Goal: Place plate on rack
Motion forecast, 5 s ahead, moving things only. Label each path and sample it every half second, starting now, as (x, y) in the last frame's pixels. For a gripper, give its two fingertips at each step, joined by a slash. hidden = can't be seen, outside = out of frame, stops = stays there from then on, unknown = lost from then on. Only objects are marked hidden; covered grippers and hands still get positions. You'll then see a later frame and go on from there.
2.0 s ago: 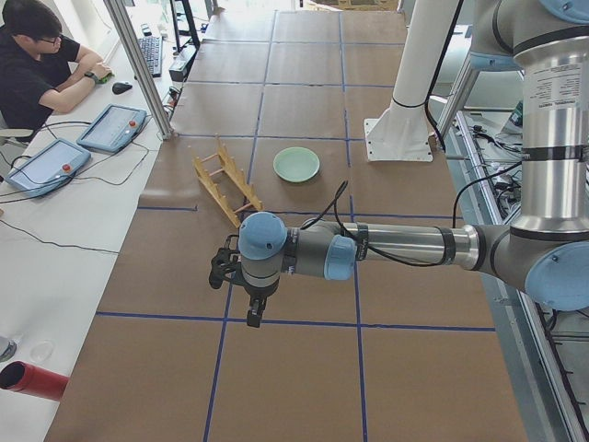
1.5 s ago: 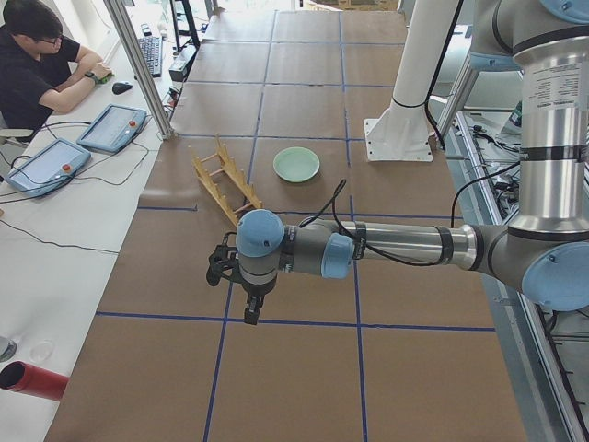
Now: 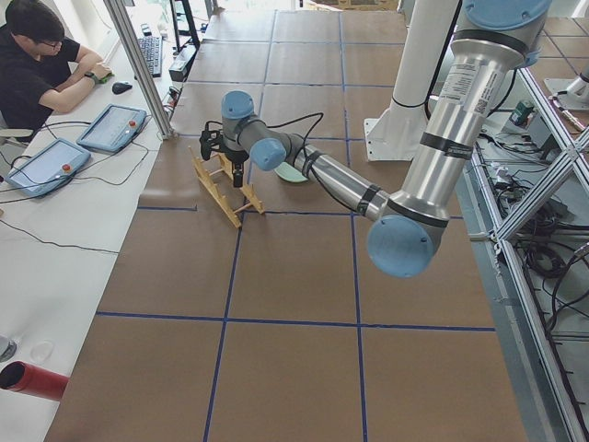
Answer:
light green plate: (296, 165) (296, 165) (296, 165) (296, 165) (296, 165) (296, 165) (294, 160) (292, 155) (270, 135) (239, 108) (215, 94)
robot's left gripper: (237, 188)/(237, 165) (250, 148)/(247, 131) (270, 147)/(265, 135) (284, 151)/(280, 142) (287, 153)/(284, 147) (288, 156)/(286, 152) (289, 155)/(287, 152) (285, 142)/(285, 142) (263, 107)/(263, 107) (230, 65)/(230, 64) (209, 69)/(209, 68)

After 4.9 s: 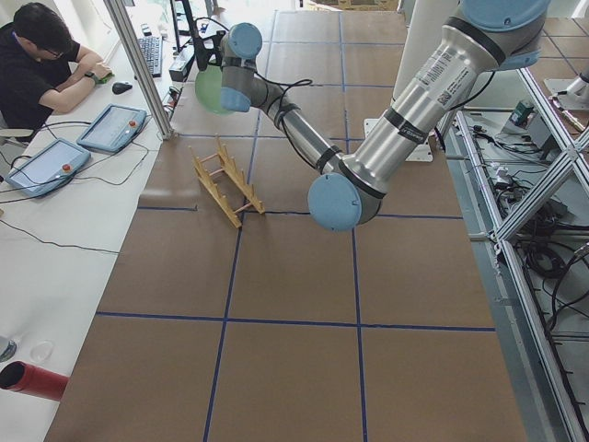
light green plate: (217, 89) (211, 105) (205, 121) (199, 136) (205, 143) (210, 149) (207, 147) stops
robot's left gripper: (216, 63)/(216, 62) (196, 90)/(196, 89) (193, 104)/(193, 103) (200, 112)/(200, 112) (209, 125)/(209, 124) (210, 133)/(209, 127) (212, 146)/(205, 122) (220, 169)/(214, 144) (228, 202)/(229, 179) (233, 258)/(242, 231) (256, 294)/(259, 262)

